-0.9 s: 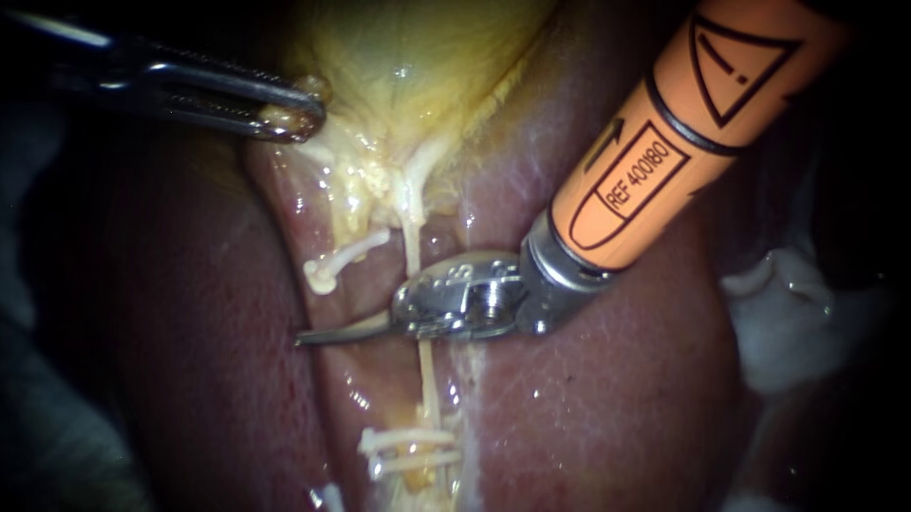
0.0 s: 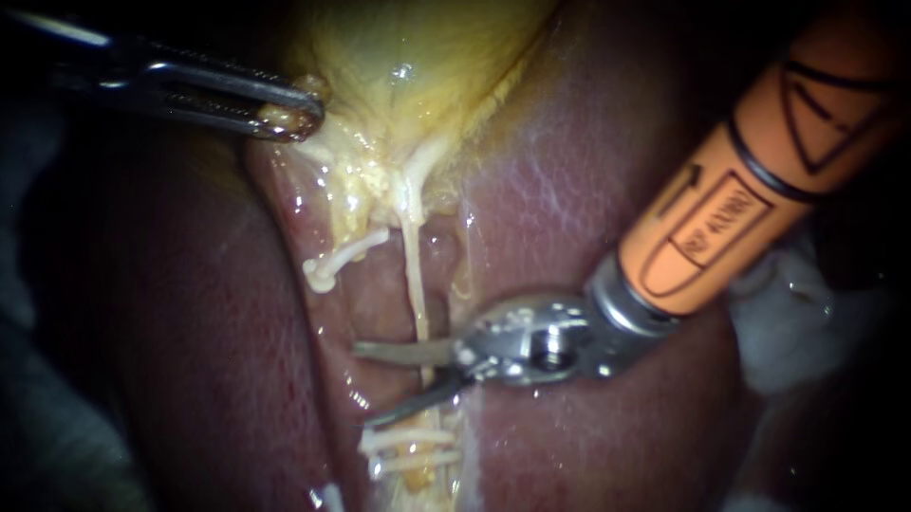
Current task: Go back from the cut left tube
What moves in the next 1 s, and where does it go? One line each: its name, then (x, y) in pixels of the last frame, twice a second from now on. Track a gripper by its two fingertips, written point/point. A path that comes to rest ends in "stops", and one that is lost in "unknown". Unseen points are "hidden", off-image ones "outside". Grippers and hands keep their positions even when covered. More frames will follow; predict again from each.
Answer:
yellow-green gallbladder: (413, 78) (413, 78) (427, 91)
left gripper: (322, 107)/(312, 132) (322, 107)/(312, 132) (352, 131)/(340, 155)
right gripper: (353, 347)/(364, 425) (521, 279)/(522, 366) (559, 255)/(557, 341)

